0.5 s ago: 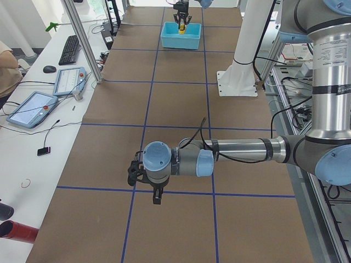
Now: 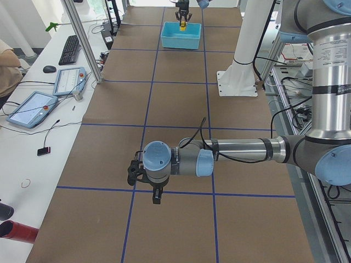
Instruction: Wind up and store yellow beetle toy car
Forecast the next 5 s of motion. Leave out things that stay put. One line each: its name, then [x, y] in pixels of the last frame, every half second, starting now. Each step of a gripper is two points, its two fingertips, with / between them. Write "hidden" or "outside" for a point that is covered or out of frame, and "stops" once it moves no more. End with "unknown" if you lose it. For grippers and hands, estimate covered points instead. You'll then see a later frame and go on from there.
yellow beetle toy car: [183, 26] [182, 30] [182, 33] [182, 37] stops
robot's right gripper: [185, 29]/[181, 28] [183, 33]/[179, 33] [184, 39]/[180, 38] [185, 40]/[179, 39] [186, 35]/[177, 34] [181, 22]/[173, 19] [174, 10]/[171, 6] [175, 3]/outside [177, 3]/outside [176, 5]/[178, 0] [175, 5]/[176, 1]

